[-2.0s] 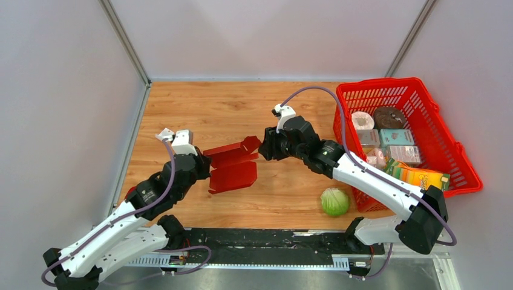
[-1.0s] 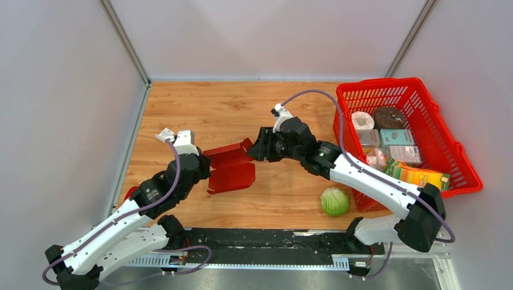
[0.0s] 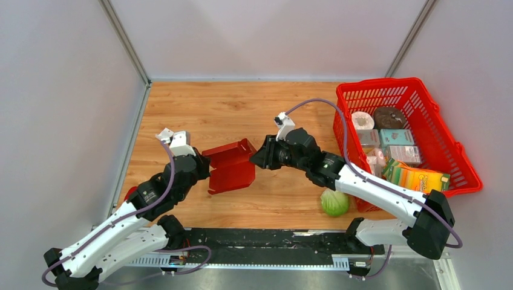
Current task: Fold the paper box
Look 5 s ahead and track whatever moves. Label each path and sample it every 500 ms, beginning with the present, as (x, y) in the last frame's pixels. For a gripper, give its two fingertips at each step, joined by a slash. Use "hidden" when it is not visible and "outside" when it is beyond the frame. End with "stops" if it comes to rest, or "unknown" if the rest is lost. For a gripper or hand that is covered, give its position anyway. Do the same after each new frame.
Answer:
red paper box: (230, 166) (229, 165) (228, 164) (229, 166) (231, 168) (232, 169) (234, 172) (232, 175) (230, 177) (232, 176) (235, 174)
robot's left gripper: (209, 158)/(209, 158) (209, 158)/(209, 158) (208, 158)/(208, 158) (207, 158)/(207, 158) (210, 159)/(210, 159) (212, 160)/(212, 160) (214, 161)/(214, 161) (217, 162)/(217, 162) (215, 164)/(215, 164) (213, 167)/(213, 167) (215, 169)/(215, 169)
robot's right gripper: (250, 159)/(254, 158) (246, 160)/(249, 159) (240, 161)/(247, 158) (236, 166)/(246, 159) (255, 162)/(265, 160) (257, 158)/(262, 155) (257, 152)/(258, 151) (247, 162)/(247, 162) (244, 165)/(247, 161) (242, 166)/(246, 161) (245, 160)/(250, 156)

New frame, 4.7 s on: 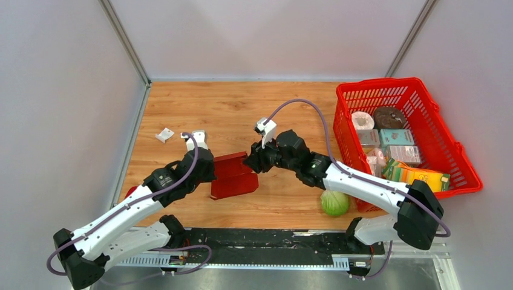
red paper box: (234, 175) (236, 173) (232, 175) (233, 172) (231, 171) (228, 171) (228, 170) (228, 168) (225, 167) (222, 167) (228, 168)
robot's left gripper: (213, 168)/(213, 168) (216, 168)/(216, 168) (213, 170)/(213, 170) (214, 167)/(214, 167) (210, 166)/(210, 166) (208, 166)/(208, 166) (209, 165)/(209, 165) (207, 163)/(207, 163) (203, 163)/(203, 163) (202, 166)/(202, 166) (201, 170)/(208, 167)
robot's right gripper: (243, 162)/(248, 157) (247, 158)/(251, 155) (246, 156)/(246, 156) (246, 154)/(252, 151) (246, 167)/(258, 156) (245, 162)/(250, 158) (245, 156)/(245, 156) (257, 152)/(284, 145) (234, 168)/(257, 170) (226, 175)/(240, 178) (236, 172)/(240, 174)

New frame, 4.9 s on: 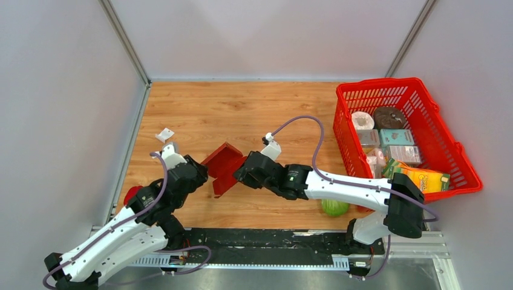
red paper box: (224, 169) (251, 160) (281, 167) (272, 154) (267, 148) stops
small white packet: (164, 135) (164, 135) (164, 135) (164, 135) (164, 135) (164, 135) (164, 135) (164, 136) (164, 137) (169, 140) (244, 159)
robot's left gripper: (202, 169)/(206, 167) (196, 177)/(207, 175) (195, 183)/(207, 183) (190, 194)/(200, 197) (183, 194)/(195, 196) (176, 166)/(196, 161) (160, 138)/(173, 131) (159, 141)/(168, 132) (160, 140)/(162, 138) (165, 139)/(165, 139) (244, 160)/(244, 160)
robot's right gripper: (234, 174)/(239, 176) (263, 160)/(263, 160) (287, 157)/(287, 156) (275, 141)/(275, 140) (266, 120)/(275, 101) (267, 176)/(287, 158) (287, 165)/(311, 148) (299, 160)/(324, 144) (301, 160)/(327, 144) (304, 159)/(331, 143) (305, 157)/(332, 143)

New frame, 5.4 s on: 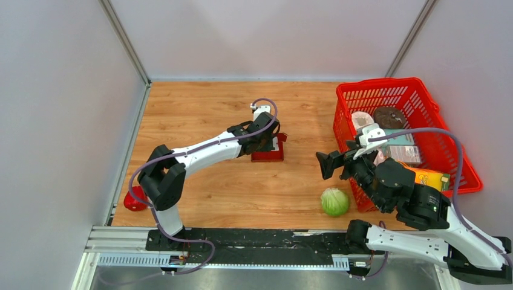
robot's left gripper: (269, 145)/(269, 145) (261, 147)/(270, 147) (229, 151)/(244, 150) (235, 140)/(249, 142) (245, 134)/(255, 137) (248, 137)/(253, 139) (249, 138)/(249, 138) (248, 133)/(248, 133) (251, 134)/(251, 134) (252, 139)/(252, 139) (254, 139)/(254, 139)
robot's right gripper: (317, 153)/(345, 142) (317, 154)/(346, 143) (296, 150)/(321, 143) (290, 148)/(302, 145) (281, 139)/(292, 135) (279, 137)/(286, 134) (281, 137)/(281, 137) (279, 130)/(279, 130) (281, 133)/(281, 133) (282, 138)/(282, 138) (283, 138)/(283, 138)

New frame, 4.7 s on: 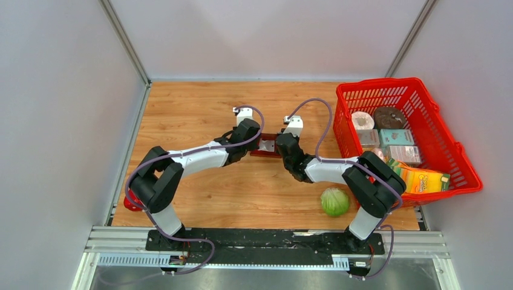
robot's left gripper: (253, 140)/(253, 140) (255, 140)/(255, 140) (235, 137)/(245, 137) (247, 131)/(255, 135) (238, 129)/(250, 134) (244, 128)/(250, 131) (241, 130)/(247, 133) (246, 132)/(247, 133) (246, 134)/(246, 134) (249, 138)/(249, 138) (248, 142)/(248, 142)

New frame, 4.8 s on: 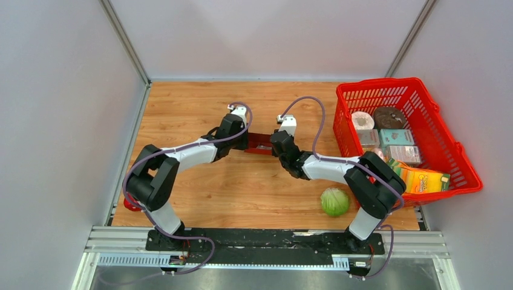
robot's right gripper: (276, 142)/(278, 142) (276, 149)/(291, 148) (263, 139)/(273, 151) (265, 132)/(277, 139) (278, 141)/(284, 139) (277, 138)/(279, 137) (274, 135)/(275, 135) (279, 135)/(279, 135) (279, 142)/(279, 142) (280, 144)/(280, 144) (280, 151)/(292, 152)

